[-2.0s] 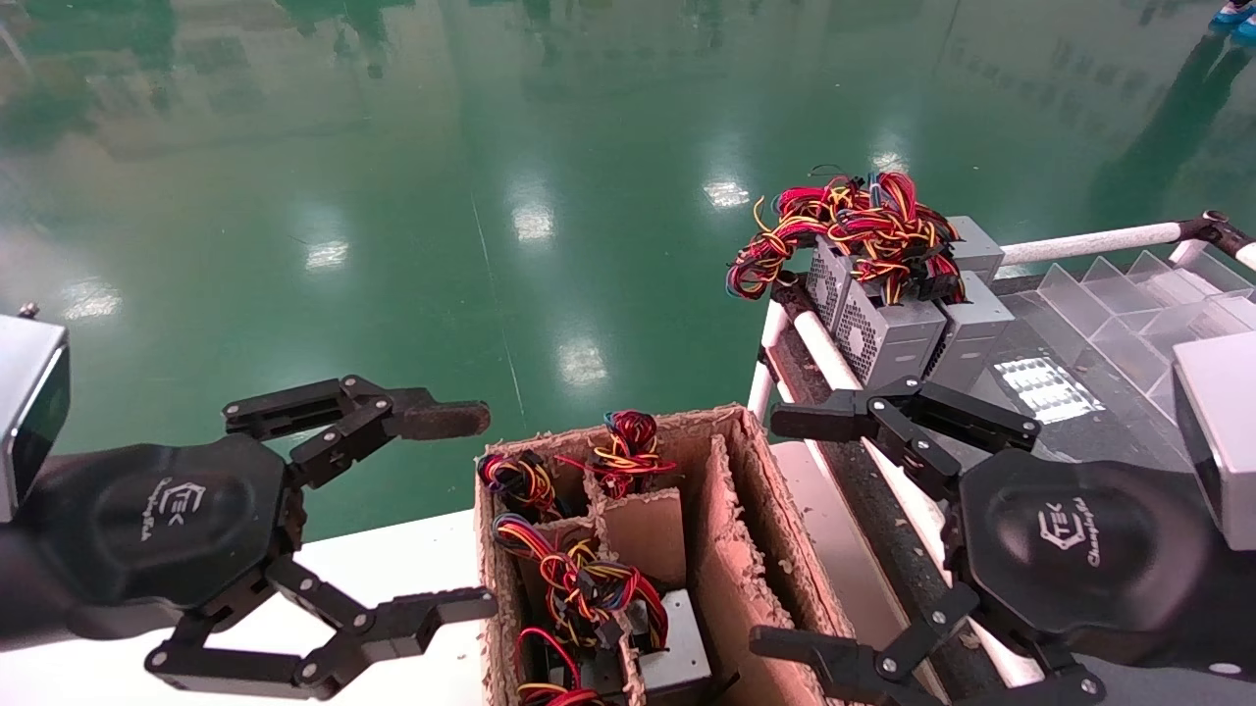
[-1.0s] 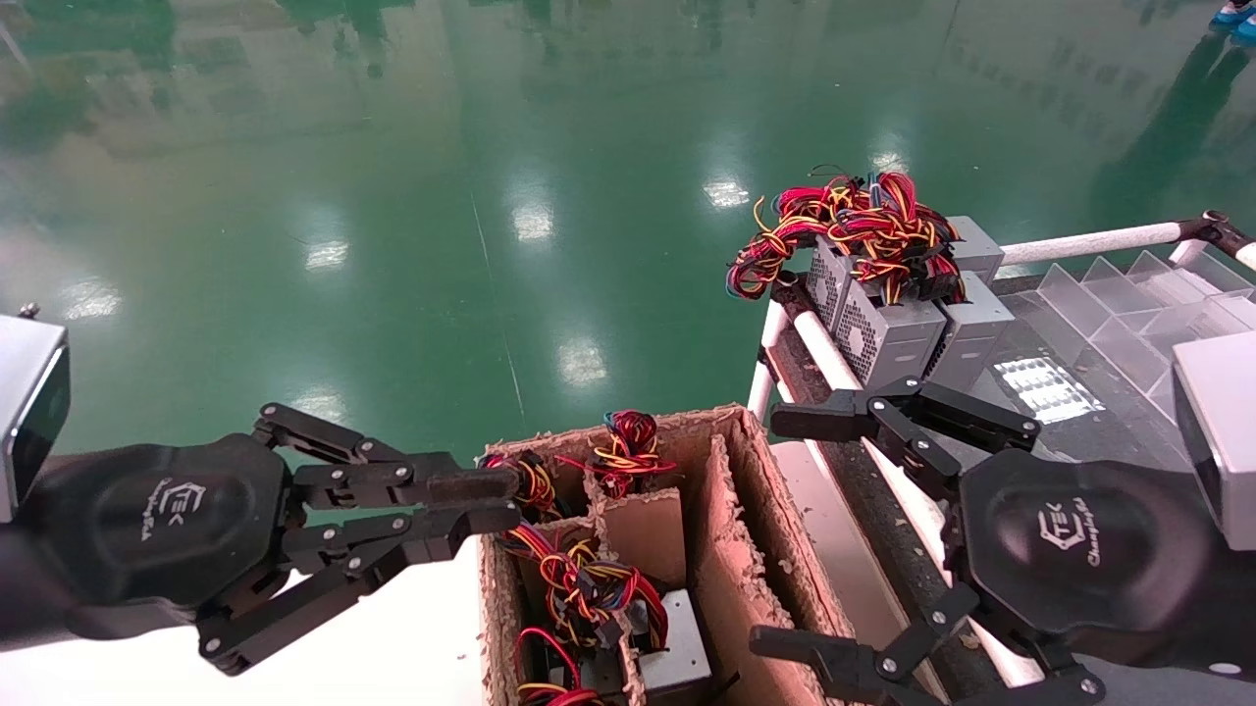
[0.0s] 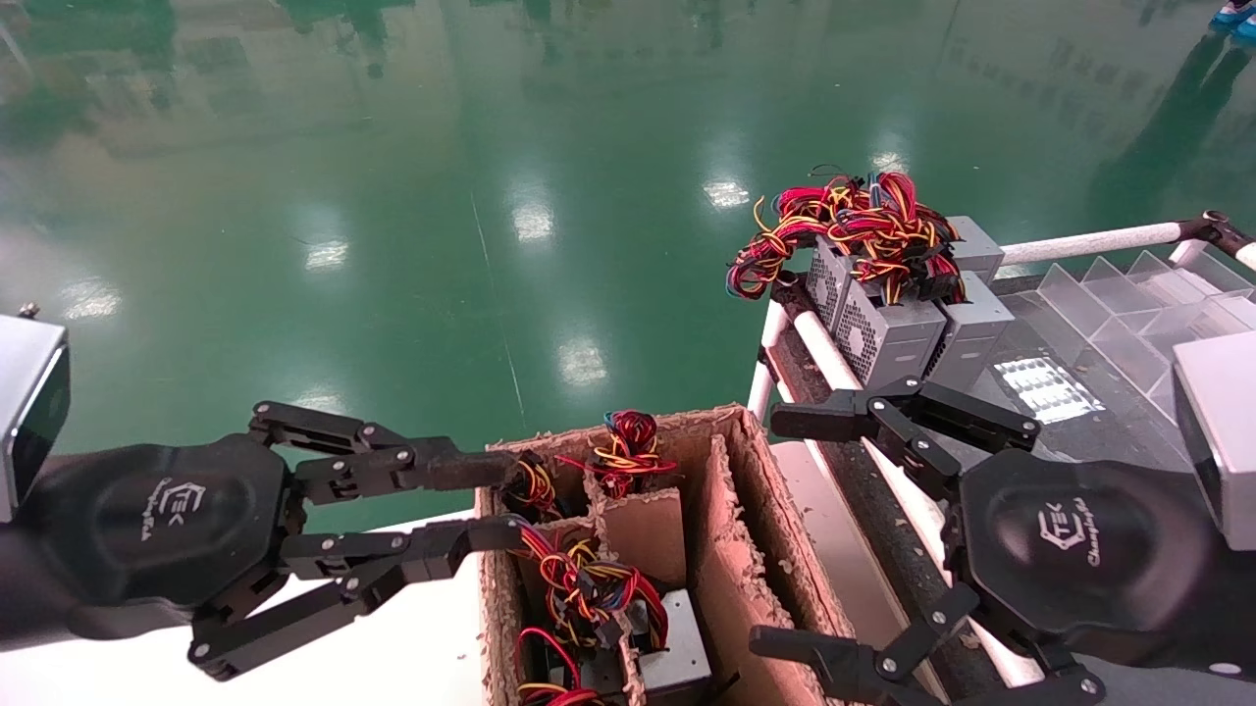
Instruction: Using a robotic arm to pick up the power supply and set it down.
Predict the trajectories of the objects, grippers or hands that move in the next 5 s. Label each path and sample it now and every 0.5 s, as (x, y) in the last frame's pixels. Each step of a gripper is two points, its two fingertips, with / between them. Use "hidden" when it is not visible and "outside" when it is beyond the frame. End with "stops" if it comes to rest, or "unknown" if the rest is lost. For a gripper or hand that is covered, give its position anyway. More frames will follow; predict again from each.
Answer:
gray power supply with colored cables: (650, 630) (650, 630) (650, 630) (650, 630) (650, 630) (646, 633) (647, 629) (659, 602) (697, 510) (825, 318) (989, 312)
robot's left gripper: (518, 517)/(518, 483) (509, 558)/(508, 449) (486, 604)/(489, 419) (474, 622)/(480, 409) stops
robot's right gripper: (758, 631)/(771, 458) (750, 589)/(772, 458) (689, 646)/(713, 535) (655, 663)/(680, 562) (642, 633)/(667, 548) (621, 620)/(638, 563) (621, 606)/(627, 585) (630, 573)/(633, 563) (685, 441)/(689, 432) (829, 223)/(836, 214) (1030, 177)/(1038, 168)

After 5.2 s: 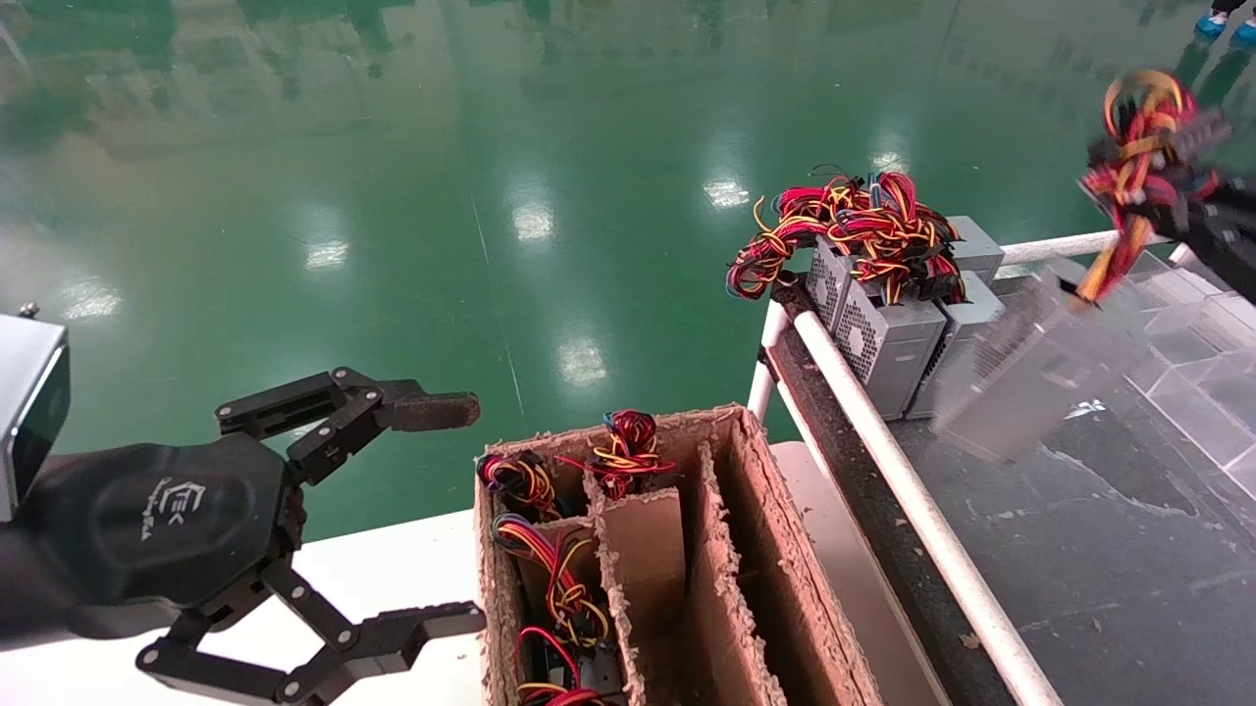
gray power supply with colored cables: (1056, 331) (1071, 373) (1035, 342) (1019, 318) (1003, 308) (1003, 314) (1006, 322) stops
robot's right gripper: (1087, 212)/(1095, 204) (1117, 264)/(1125, 258) (1064, 247)/(1072, 242) (1014, 228)/(1021, 223) (978, 218)/(986, 213) (973, 231)/(981, 225) (974, 249)/(996, 235) (979, 260)/(1026, 229) (1007, 198)/(1071, 155) (996, 195)/(1059, 141) (942, 243)/(996, 173)

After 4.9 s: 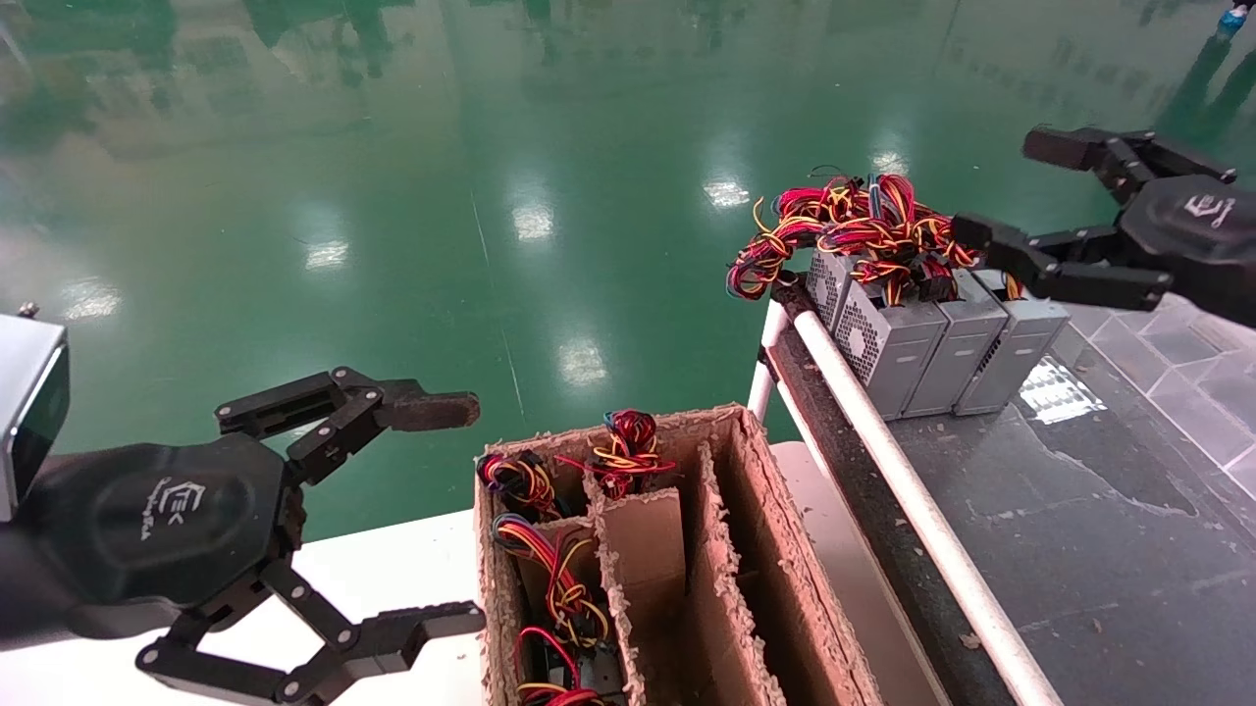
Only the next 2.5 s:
robot's right gripper: (955, 229)/(1011, 163) (876, 328)/(918, 238) (787, 528)/(807, 387) (750, 683)/(757, 490) (756, 652)/(766, 471) (758, 642)/(768, 464)

